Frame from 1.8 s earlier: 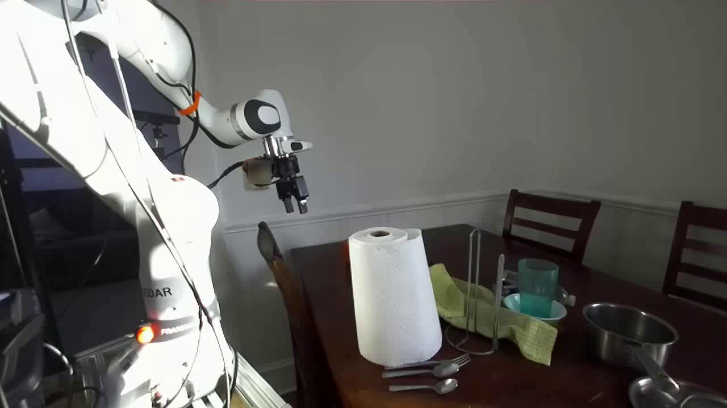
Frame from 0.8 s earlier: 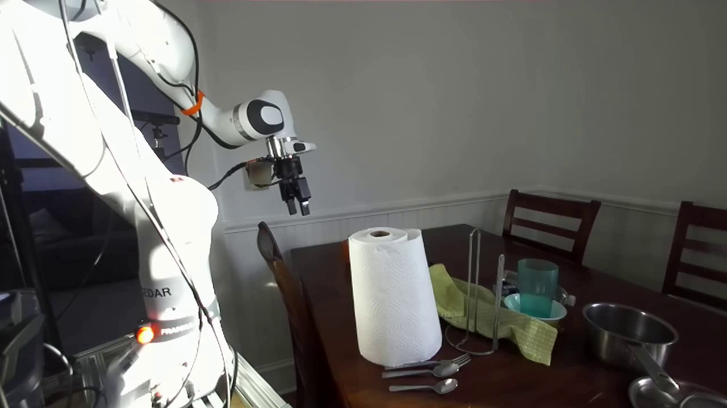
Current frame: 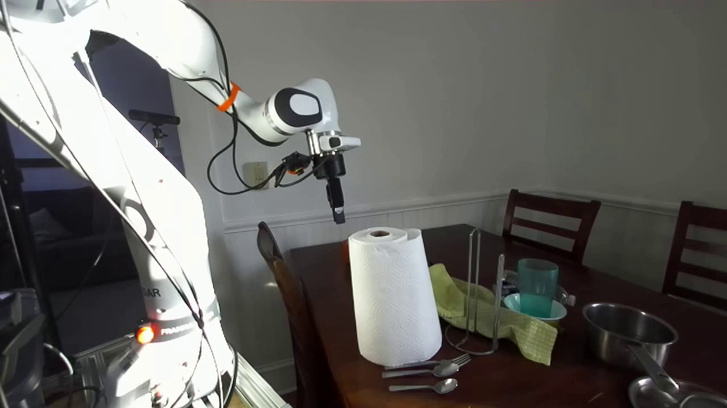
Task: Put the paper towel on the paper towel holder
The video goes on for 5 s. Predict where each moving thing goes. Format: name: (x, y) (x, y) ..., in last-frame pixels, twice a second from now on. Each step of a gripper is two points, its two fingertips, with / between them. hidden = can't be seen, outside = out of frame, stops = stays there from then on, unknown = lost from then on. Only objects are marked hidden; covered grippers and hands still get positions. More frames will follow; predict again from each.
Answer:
gripper: (342, 222)/(340, 221) (350, 223)/(350, 221) (351, 218)/(353, 215) (361, 196)/(366, 193) (373, 203)/(381, 197) (371, 214)/(381, 208) (371, 239)/(382, 230) (370, 247)/(381, 236) stops

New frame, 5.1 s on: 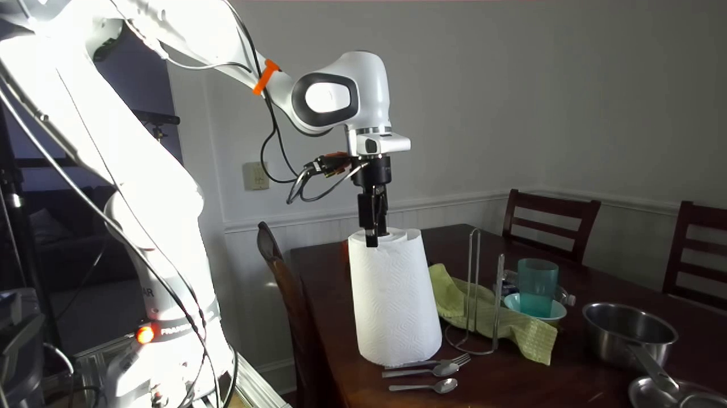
white paper towel roll: (394, 297) (394, 297) (394, 296) (396, 294) (401, 279) (410, 253) (419, 227) (428, 201) (439, 182) (455, 182) (471, 182)
gripper: (374, 246)/(383, 234) (374, 247)/(381, 234) (375, 258)/(381, 246) (379, 258)/(381, 254) (385, 240)/(386, 237) (396, 205)/(396, 203) (398, 199)/(399, 196) (406, 160)/(406, 159) (422, 128)/(422, 127) (449, 119)/(448, 119) (468, 125)/(467, 124)

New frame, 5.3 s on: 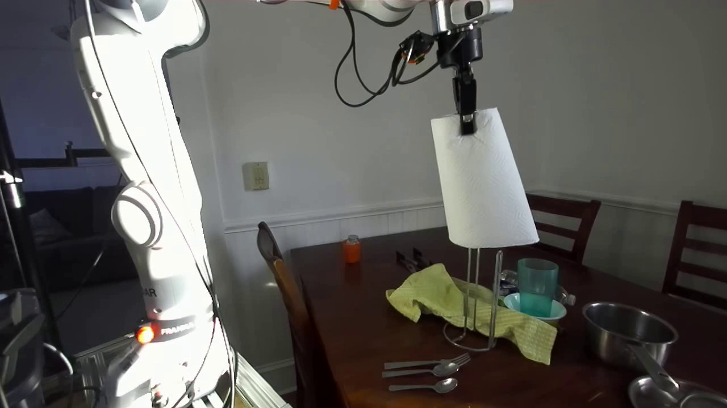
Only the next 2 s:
white paper towel roll: (482, 181) (479, 193) (477, 215) (473, 283) (473, 283)
gripper: (470, 133)/(469, 132) (469, 141)/(468, 140) (471, 152)/(468, 150) (474, 149)/(466, 145) (472, 126)/(463, 123)

